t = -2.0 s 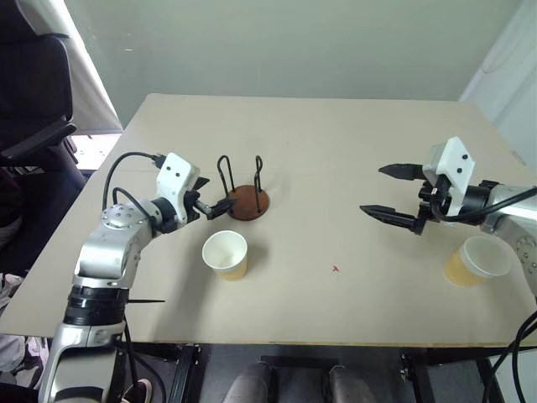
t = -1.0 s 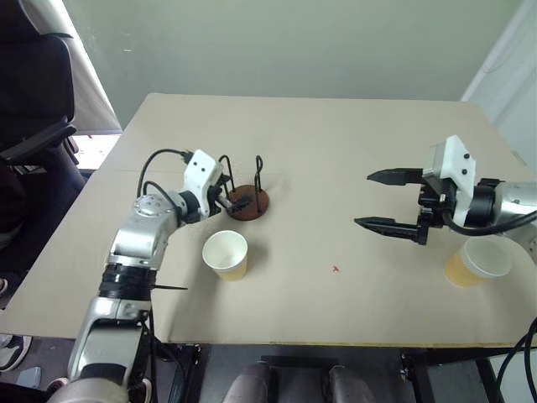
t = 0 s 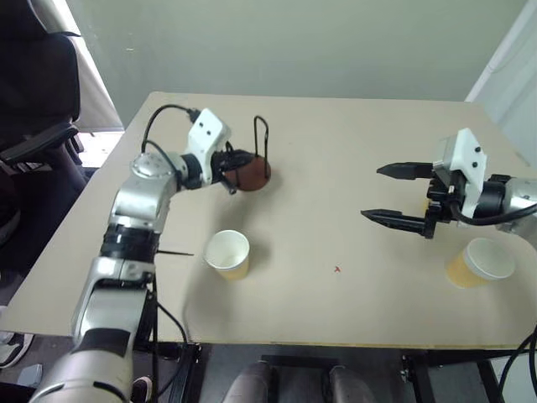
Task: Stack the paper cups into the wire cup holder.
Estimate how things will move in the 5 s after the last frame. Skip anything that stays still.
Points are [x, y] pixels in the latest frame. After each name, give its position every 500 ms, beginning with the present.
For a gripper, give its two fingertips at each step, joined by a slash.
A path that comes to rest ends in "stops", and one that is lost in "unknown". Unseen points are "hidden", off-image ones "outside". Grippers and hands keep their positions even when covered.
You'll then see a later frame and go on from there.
wire cup holder with wooden base: [248, 159] [293, 192] [339, 225] [349, 238] stops
yellow paper cup: [448, 197] [450, 197] [451, 197] [451, 197] [451, 197] [451, 197] [451, 197] [451, 197] [451, 196] [422, 176] [394, 187]
left gripper: [253, 157]/[254, 154] [299, 191]/[298, 187] [344, 224]/[343, 219] [356, 245]/[353, 227] [345, 240]/[340, 206] [324, 215]/[316, 181] [320, 194]/[310, 158] [320, 195]/[310, 158] [316, 198]/[307, 162] [315, 202]/[306, 166] [315, 205]/[307, 170]
right gripper: [360, 212]/[376, 170] [387, 212]/[406, 170] [413, 212]/[435, 170] [417, 213]/[439, 171] [414, 212]/[435, 171] [413, 207]/[431, 169] [447, 210]/[464, 175] [441, 220]/[457, 186] [445, 211]/[453, 197] [417, 197]/[431, 183] [392, 211]/[407, 195]

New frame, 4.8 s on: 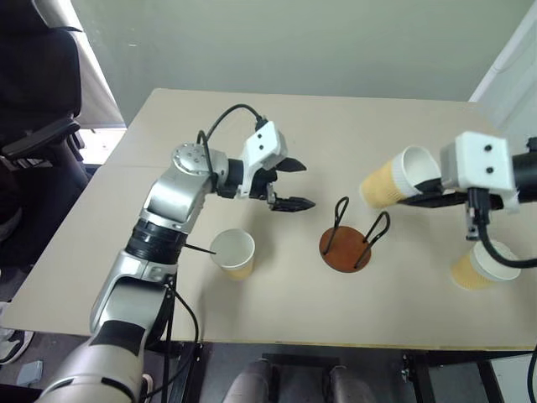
yellow paper cup: [233, 254] [233, 254] [233, 254] [233, 254] [230, 255] [230, 255] [230, 255] [230, 255] [230, 255] [233, 246] [237, 239]
yellow paper cup: [400, 177] [383, 201] [367, 217] [354, 231] stops
left gripper: [315, 205]/[307, 170] [315, 205]/[307, 170] [299, 198]/[291, 161] [281, 188]/[275, 149] [259, 204]/[260, 165] [253, 227]/[260, 190] [243, 236]/[255, 198] [230, 248]/[247, 210] [233, 254]/[247, 223] [242, 233]/[245, 222] [248, 222]/[248, 216]
right gripper: [397, 201]/[414, 186] [383, 224]/[397, 209] [368, 226]/[376, 189] [356, 227]/[359, 173] [359, 239]/[357, 186] [369, 241]/[365, 185] [386, 242]/[376, 188] [390, 248]/[378, 194] [386, 248]/[376, 195] [379, 246]/[374, 197] [374, 244]/[373, 197]

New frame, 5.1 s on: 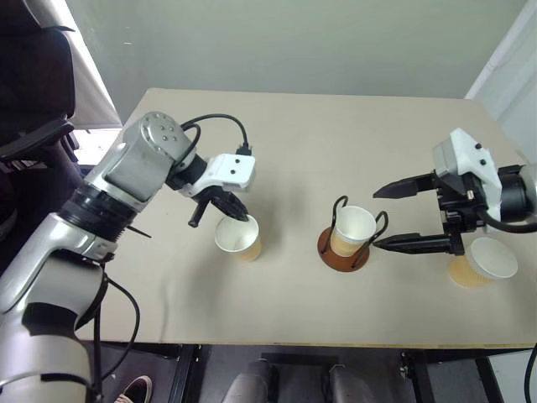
yellow paper cup: [238, 238] [266, 181] [331, 135] [352, 159] [362, 175] [366, 186] [369, 196] [362, 206] [358, 216] [362, 228] [362, 228]
left gripper: [248, 221]/[249, 215] [272, 162]/[271, 155] [336, 111]/[335, 99] [360, 134]/[359, 122] [371, 152]/[371, 142] [376, 164]/[376, 155] [380, 175]/[381, 165] [373, 185]/[374, 176] [367, 195]/[371, 181] [361, 197]/[373, 161] [350, 145]/[353, 106]
right gripper: [373, 243]/[373, 196] [378, 244]/[379, 198] [398, 244]/[408, 202] [409, 250]/[426, 208] [422, 250]/[444, 205] [439, 242]/[469, 193] [449, 243]/[484, 193] [450, 241]/[485, 192] [451, 240]/[486, 191] [454, 242]/[488, 194] [467, 260]/[494, 216]

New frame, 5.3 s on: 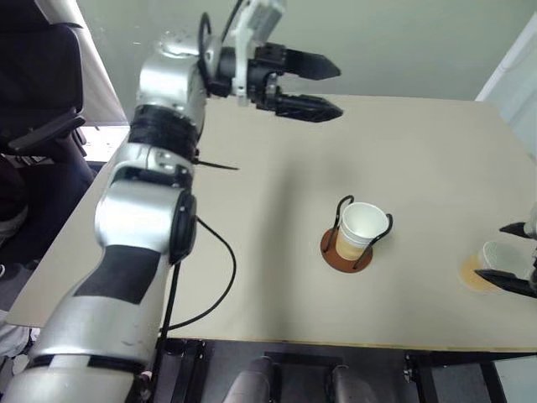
yellow paper cup: [494, 267] [489, 262] [485, 260] [480, 258] [473, 238] [445, 160] [402, 174] [383, 193] [375, 206] [361, 221] [357, 224]
left gripper: [344, 113]/[341, 73] [309, 153]/[309, 115] [288, 178]/[286, 139] [278, 193]/[275, 152] [270, 204]/[268, 162] [264, 208]/[265, 168] [270, 219]/[274, 178] [274, 222]/[278, 181] [276, 222]/[279, 182] [277, 222]/[280, 181] [268, 192]/[257, 159]
right gripper: [474, 270]/[498, 229] [483, 285]/[501, 246] [472, 284]/[486, 246] [469, 276]/[481, 252] [464, 253]/[476, 243] [436, 185]/[453, 172] [396, 199]/[410, 184] [380, 217]/[392, 203] [374, 229]/[384, 215] [355, 233]/[356, 190] [383, 177]/[407, 149]

